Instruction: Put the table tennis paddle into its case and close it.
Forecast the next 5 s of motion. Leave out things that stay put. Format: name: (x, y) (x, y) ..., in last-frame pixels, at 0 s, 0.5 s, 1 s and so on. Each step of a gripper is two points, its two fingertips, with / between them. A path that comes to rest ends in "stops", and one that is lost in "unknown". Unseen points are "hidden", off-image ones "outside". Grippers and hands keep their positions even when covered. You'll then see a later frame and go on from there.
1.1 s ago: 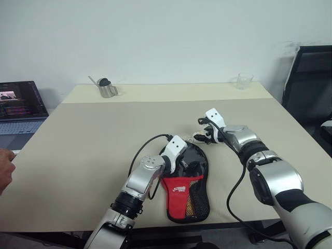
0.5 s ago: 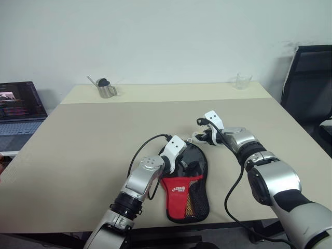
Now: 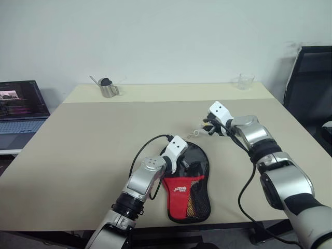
white plush zipper charm: (206, 129) (213, 140) (219, 149) (227, 158) (232, 167) (236, 173) (242, 184) (241, 200) (238, 221) (235, 240) (228, 247)
red and black paddle case: (186, 182) (186, 182) (186, 182) (188, 182) (190, 183) stops
left gripper: (195, 159)/(200, 164) (196, 159)/(201, 164) (196, 159)/(201, 165) (198, 160)/(203, 165) (200, 162)/(205, 167) (201, 162)/(206, 168) (201, 162)/(206, 168) (200, 162)/(205, 168) (199, 164)/(204, 169) (198, 165)/(203, 171) (197, 166)/(202, 171)
right gripper: (204, 126)/(202, 128) (212, 138)/(210, 141) (219, 144)/(216, 151) (226, 152)/(224, 160) (231, 161)/(228, 170) (234, 167)/(232, 176) (240, 177)/(239, 188) (240, 193)/(241, 205) (236, 216)/(239, 225) (232, 237)/(237, 242) (226, 233)/(232, 241)

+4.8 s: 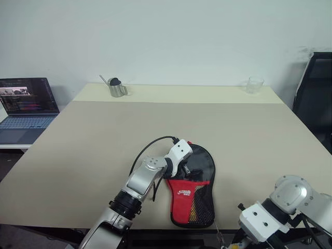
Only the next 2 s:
white plush zipper charm: (233, 248) (221, 245) (208, 241) (201, 235) (206, 235)
left gripper: (198, 166)/(203, 171) (197, 167)/(202, 172) (196, 167)/(201, 172) (160, 152)/(170, 166) (115, 152)/(129, 170)
right gripper: (231, 246)/(236, 248) (219, 213)/(226, 229) (207, 179)/(217, 208) (213, 143)/(212, 163) (225, 125)/(222, 142)

